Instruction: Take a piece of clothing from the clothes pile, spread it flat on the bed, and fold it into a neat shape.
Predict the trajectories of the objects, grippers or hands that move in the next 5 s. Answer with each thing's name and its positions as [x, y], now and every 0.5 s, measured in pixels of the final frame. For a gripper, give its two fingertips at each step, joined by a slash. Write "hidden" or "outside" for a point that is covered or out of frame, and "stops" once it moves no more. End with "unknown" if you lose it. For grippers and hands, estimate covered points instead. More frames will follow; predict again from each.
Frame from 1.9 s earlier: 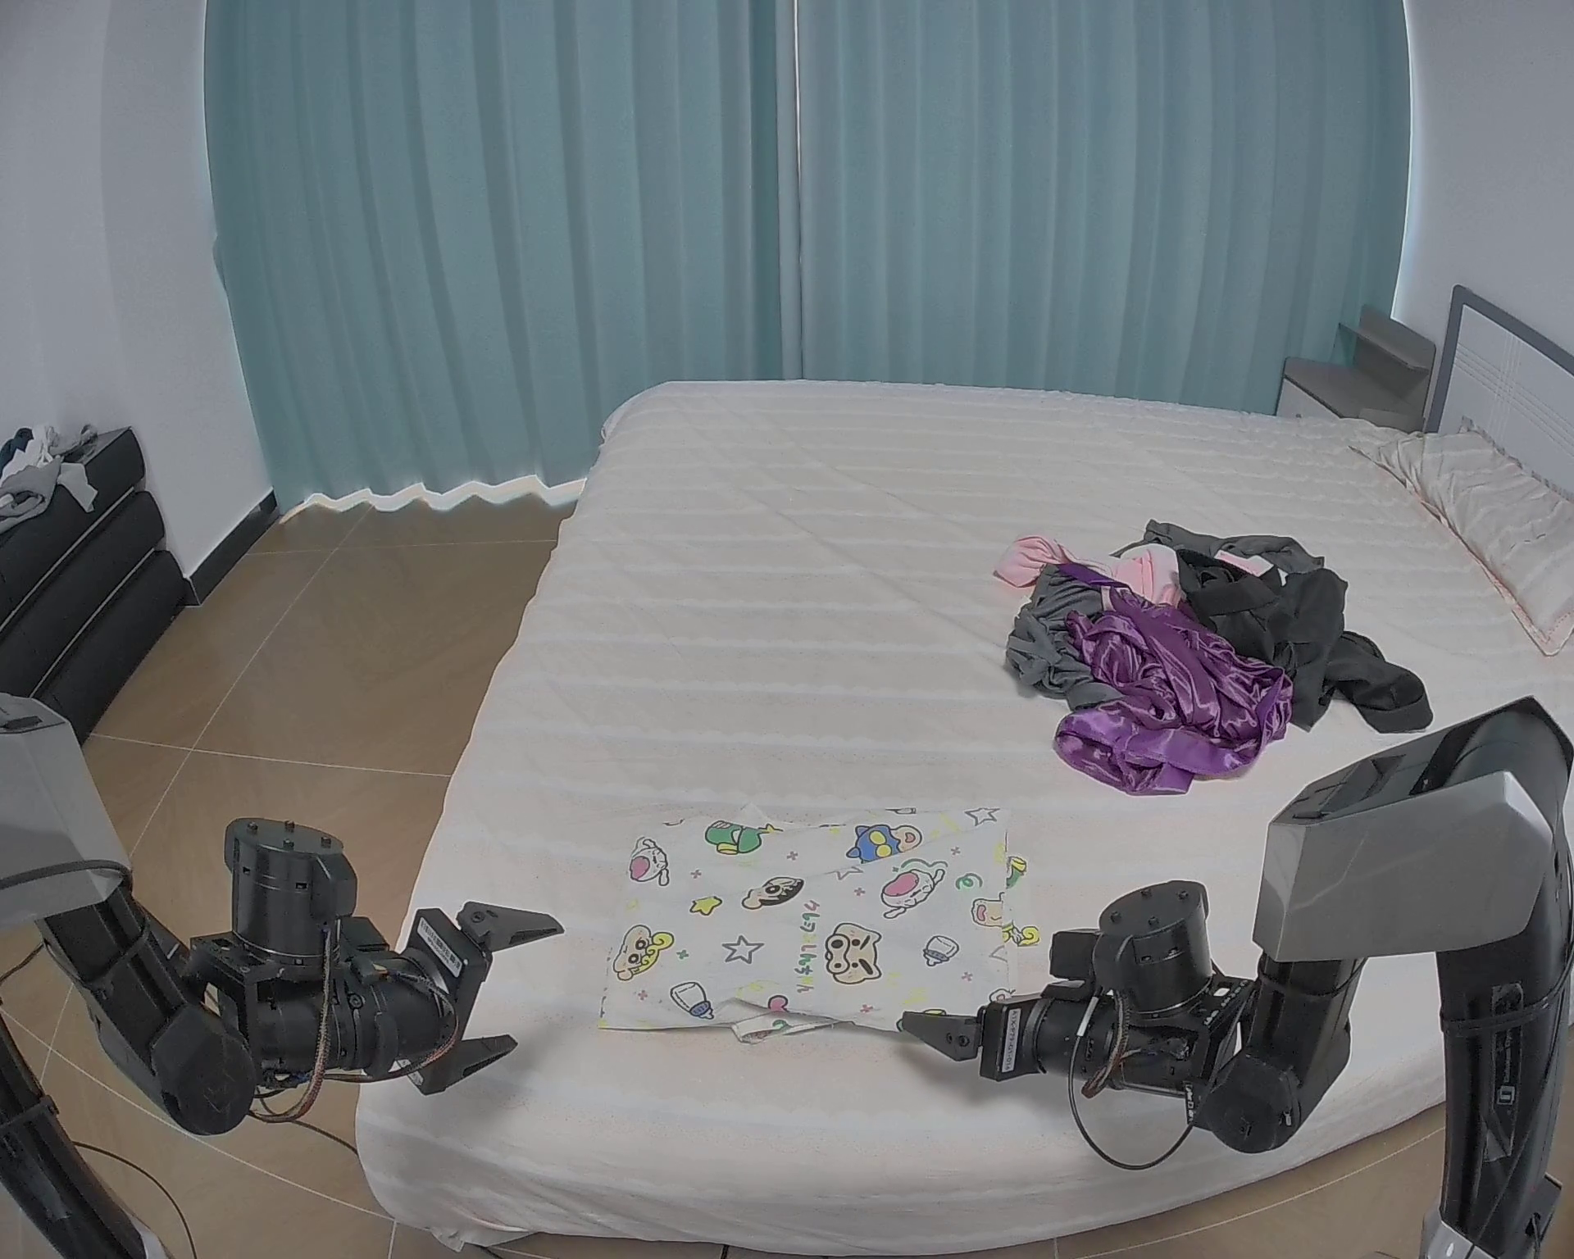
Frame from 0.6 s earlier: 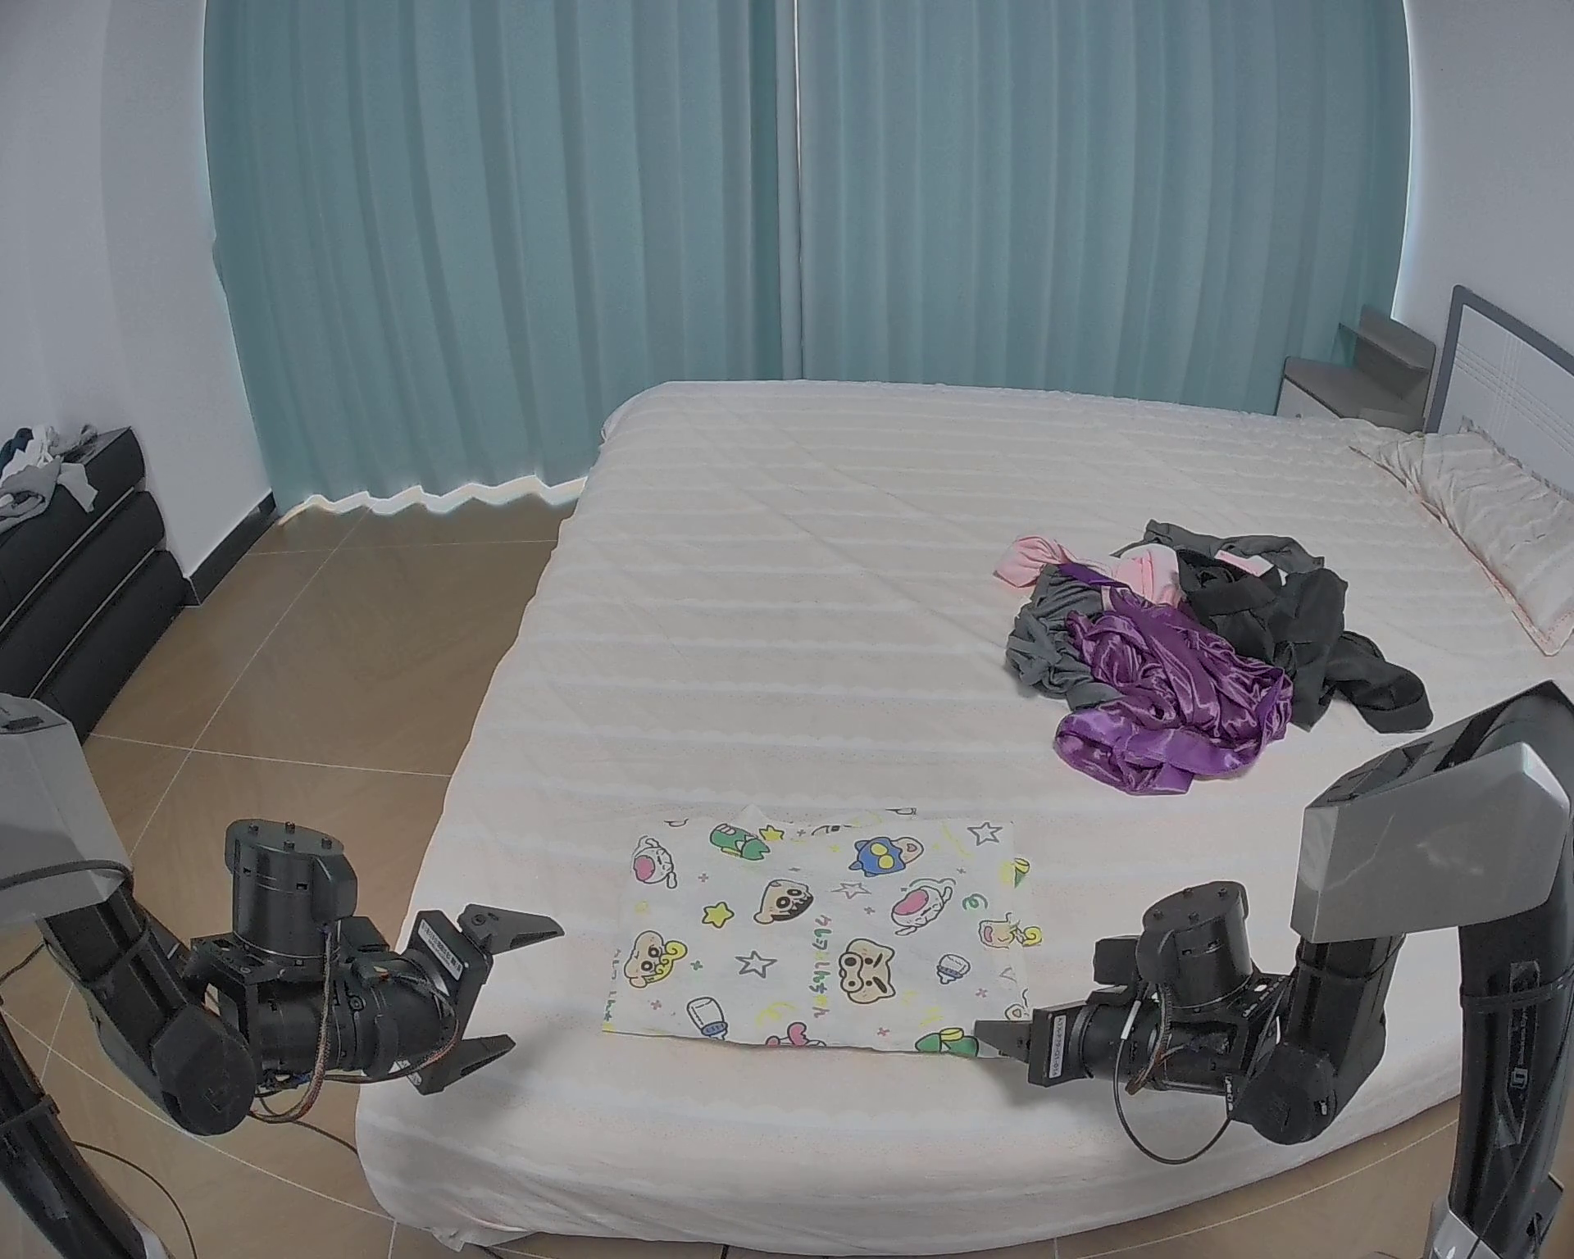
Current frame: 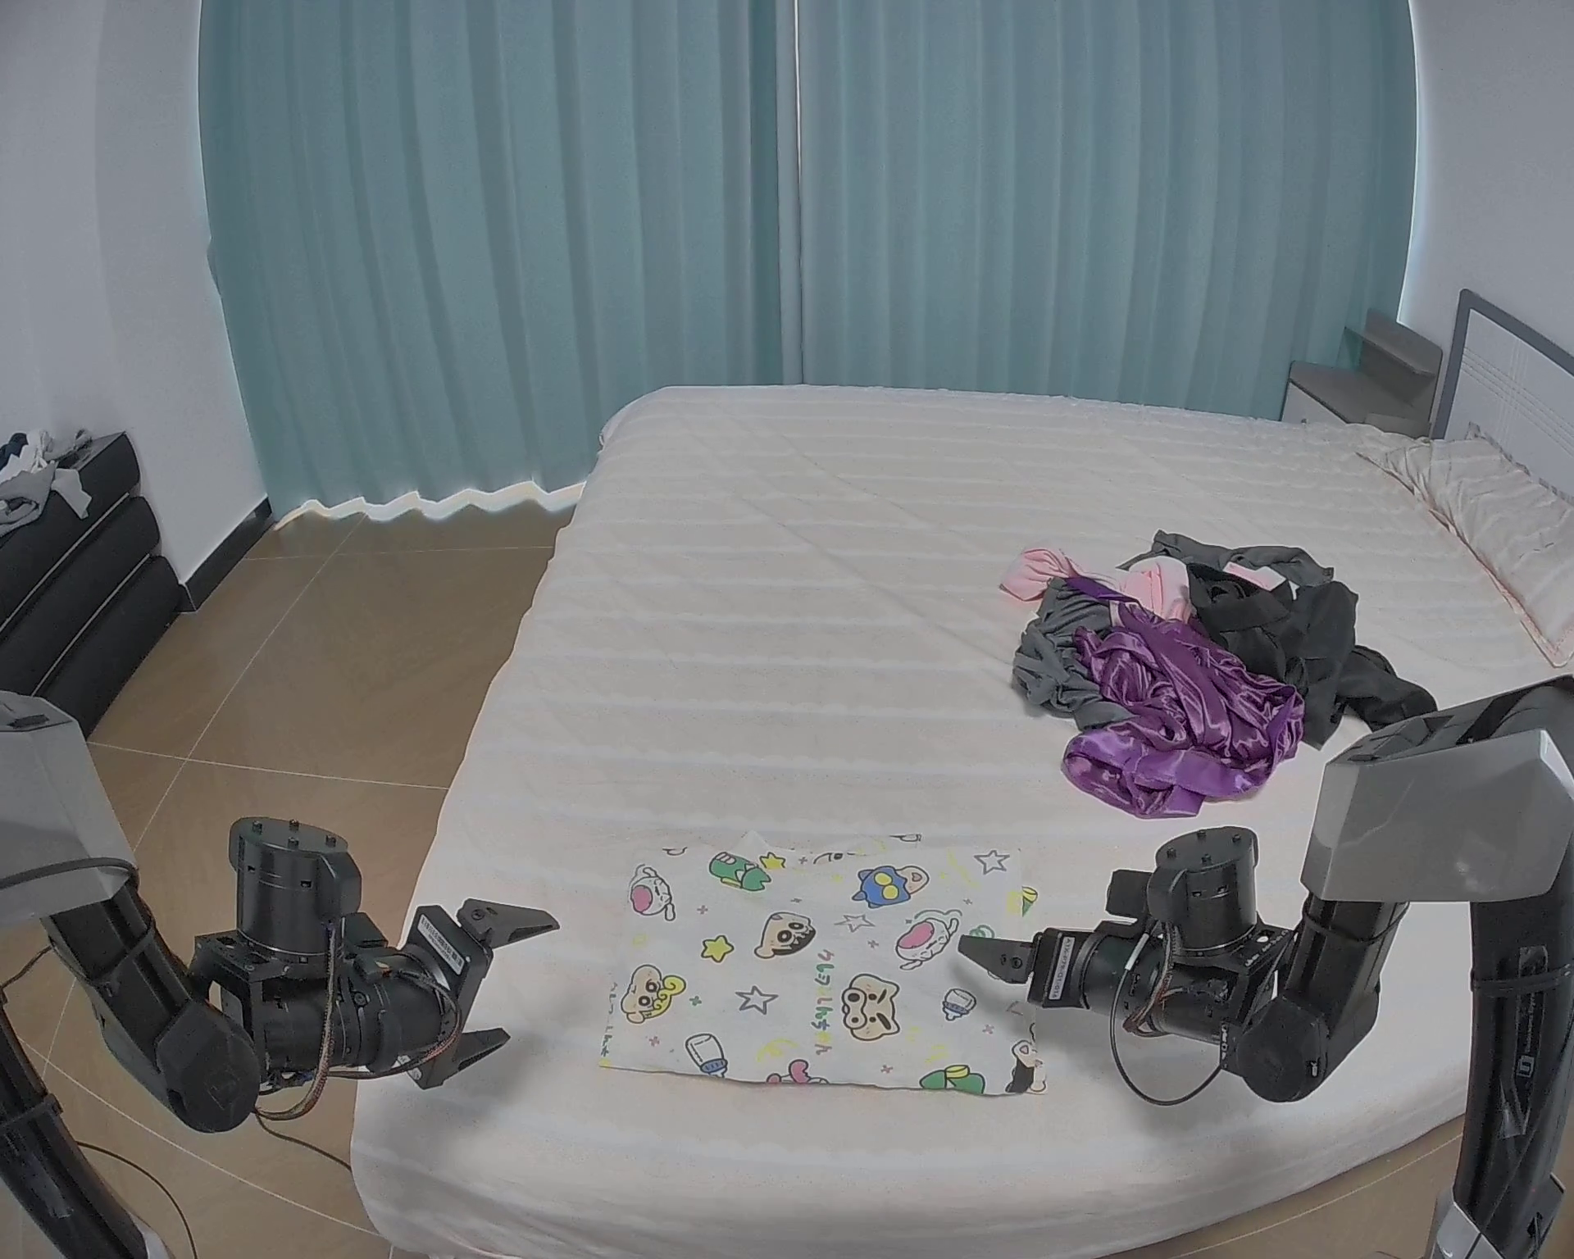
robot's left gripper: [506, 1031]/[552, 924] [520, 1034]/[577, 935] [548, 1005]/[641, 952] [625, 981]/[725, 944] [688, 984]/[726, 971] [703, 976]/[710, 974] stops
robot's right gripper: [965, 940]/[1055, 945] [975, 963]/[1062, 970] [958, 983]/[1044, 988] [927, 983]/[1010, 985] [926, 992]/[958, 994] [942, 986]/[947, 987] [943, 987]/[949, 988] [951, 977]/[957, 978] [956, 976]/[961, 977] [962, 974]/[967, 975] [974, 972]/[979, 973]

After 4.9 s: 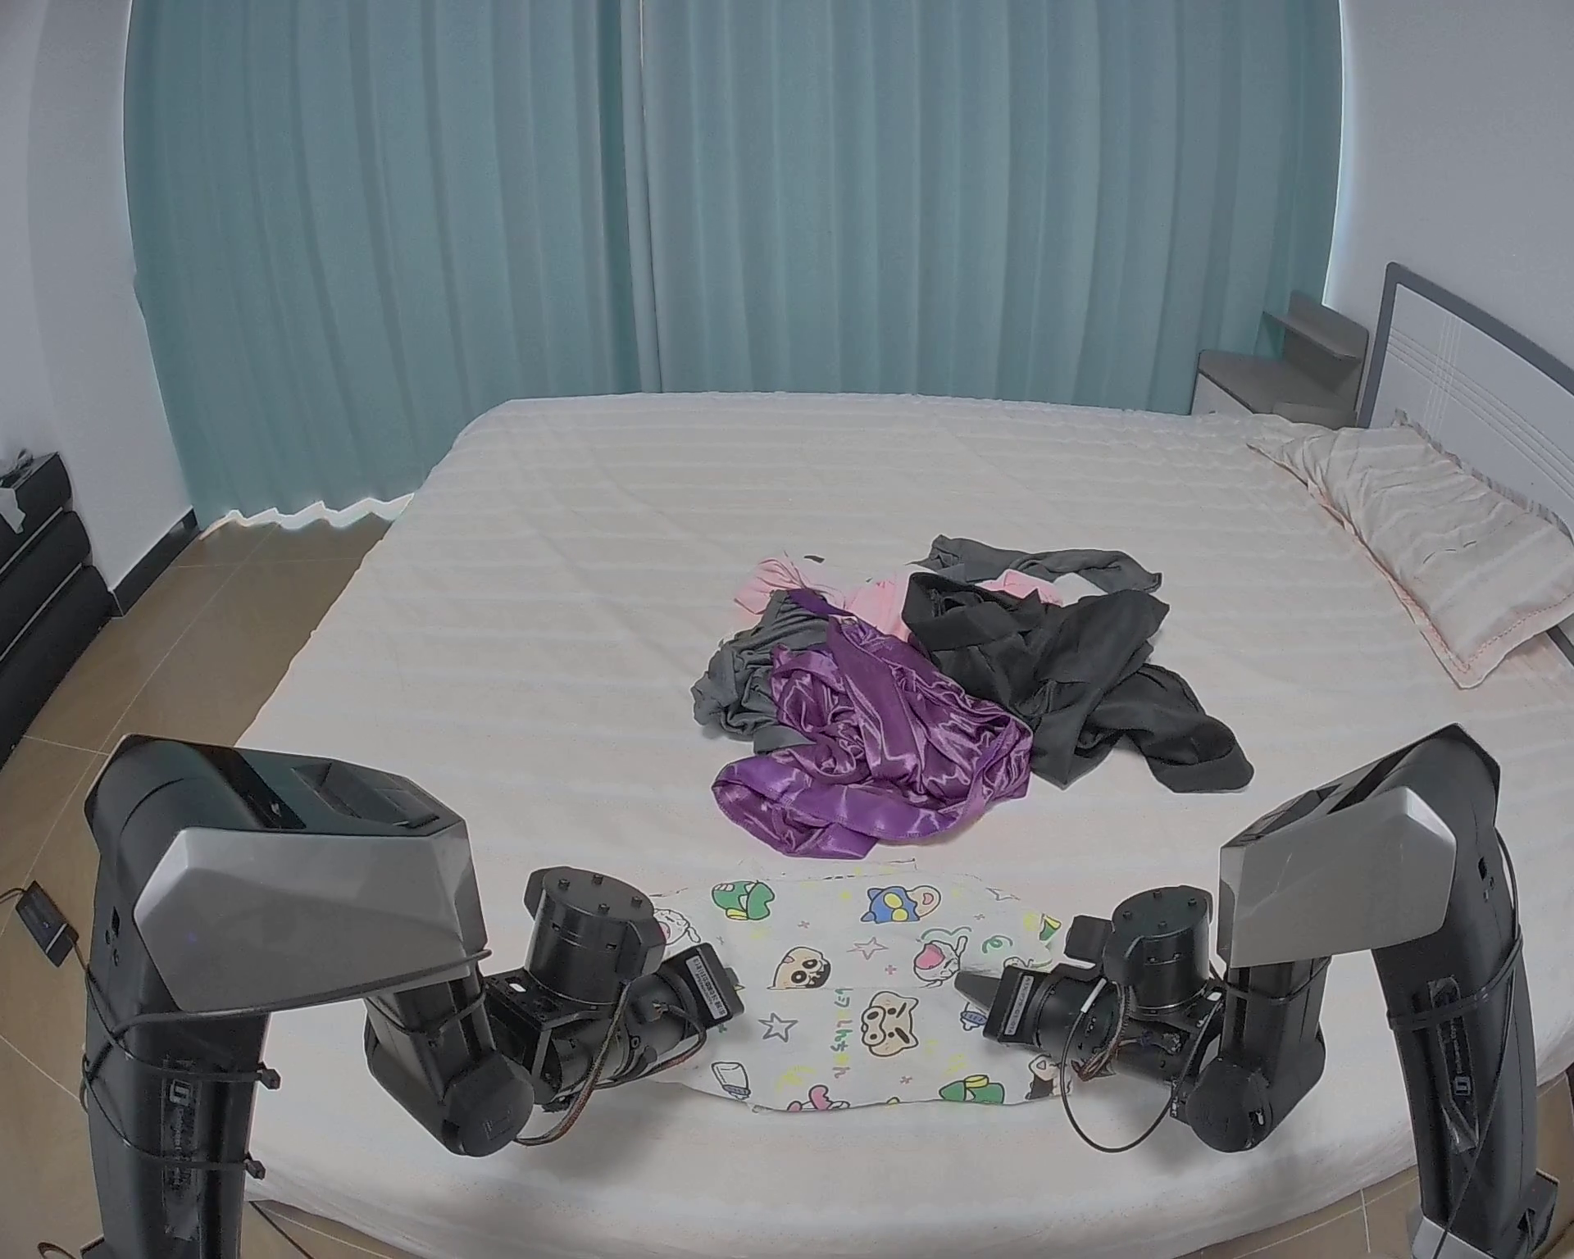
robot's left gripper: [715, 974]/[721, 970] [676, 994]/[761, 948] [619, 965]/[692, 893] [610, 950]/[680, 875] [610, 951]/[681, 876] [612, 950]/[682, 875] [615, 947]/[686, 873] [613, 947]/[684, 872] [638, 917]/[706, 843] [706, 936]/[781, 862] [692, 981]/[787, 932]
robot's right gripper: [971, 972]/[977, 973] [950, 967]/[1023, 981] [1019, 1034]/[1089, 1027] [1025, 1069]/[1054, 1063] [1062, 1082]/[1066, 1082] [1021, 1046]/[1096, 1027] [985, 906]/[1055, 924] [1026, 909]/[1029, 910] [1017, 899]/[1057, 912] [1012, 889]/[1082, 914] [1016, 887]/[1086, 913]

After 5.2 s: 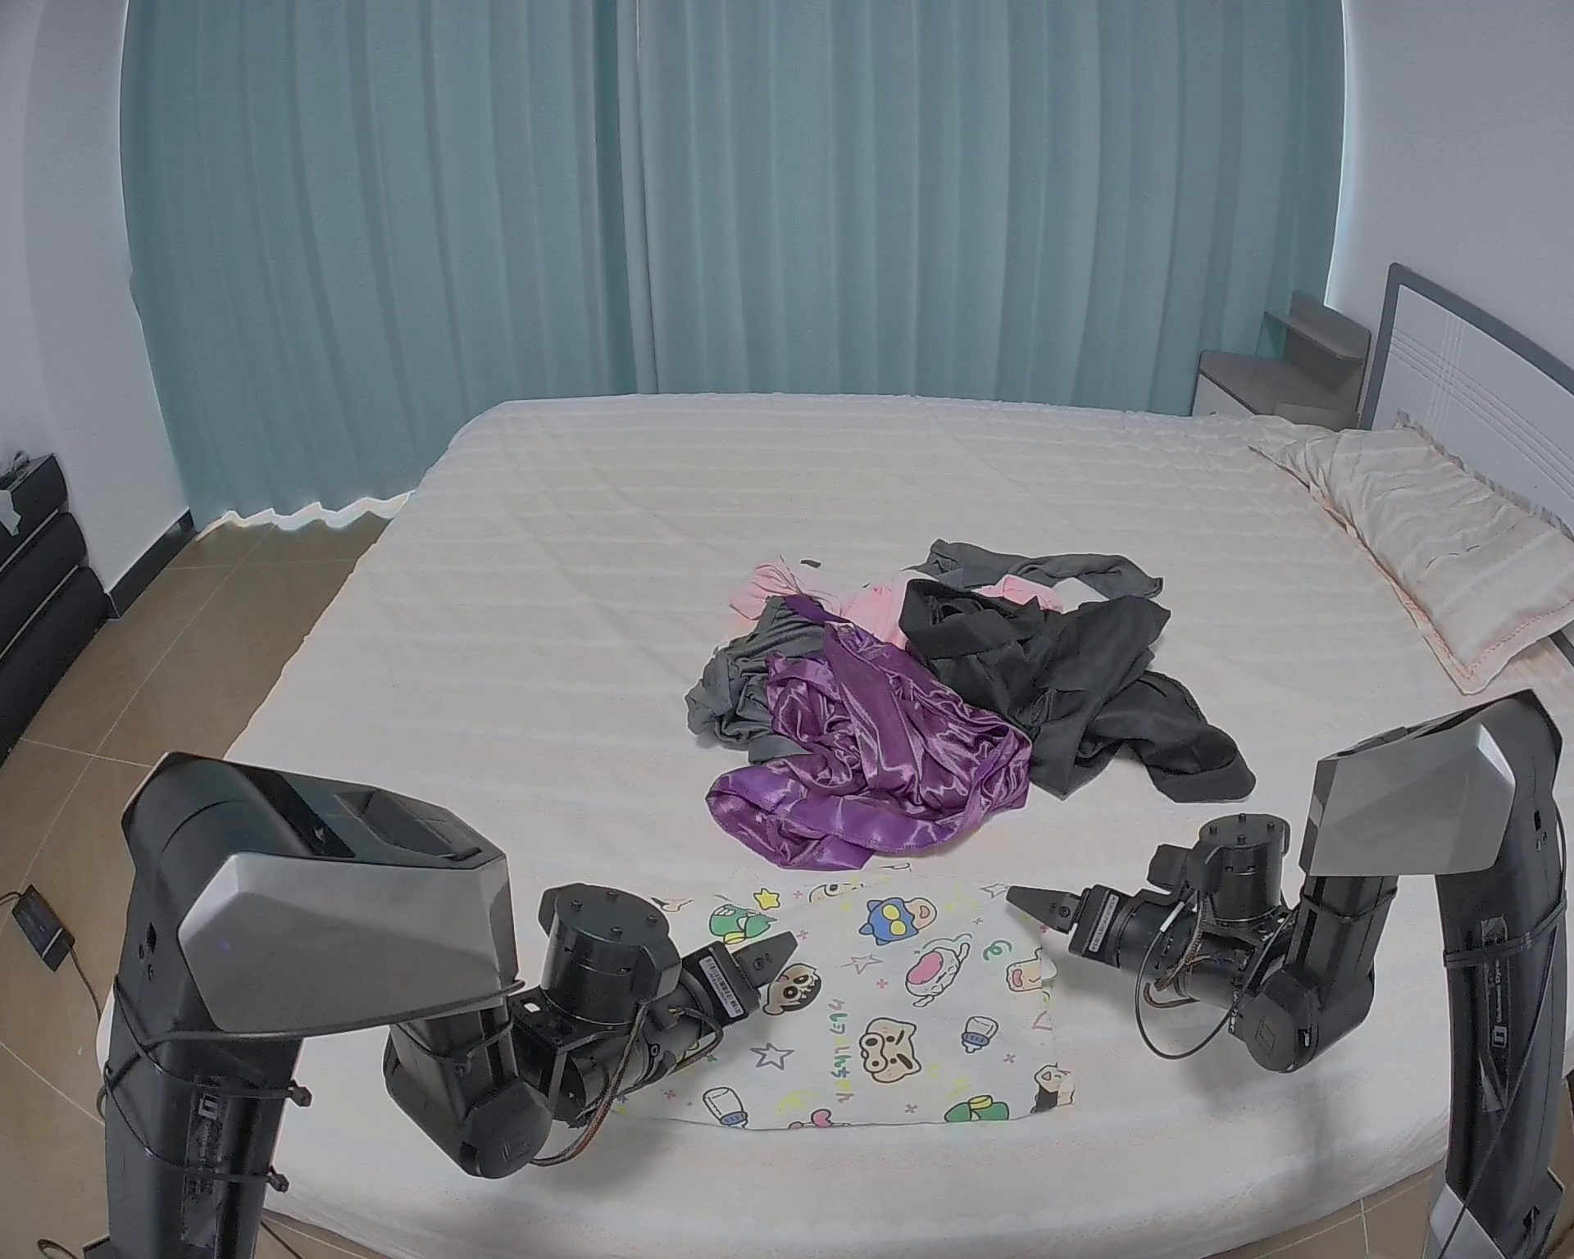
robot's left gripper: [690, 985]/[785, 939] [682, 943]/[768, 884] [503, 805]/[584, 735] [276, 695]/[346, 606] [130, 737]/[195, 657] outside/[54, 872] outside/[63, 1009] [63, 1032]/[175, 1099] [68, 1047]/[178, 1103] stops
robot's right gripper: [1014, 891]/[1084, 917] [1028, 879]/[1098, 907] [1121, 819]/[1194, 851] [1301, 759]/[1363, 786] [1401, 946]/[1461, 930] [1450, 1075]/[1535, 1012] [1460, 1083]/[1562, 992] [1448, 1104]/[1535, 1015] [1461, 1084]/[1546, 1014] [1476, 1069]/[1564, 990] [1451, 1100]/[1537, 1018]

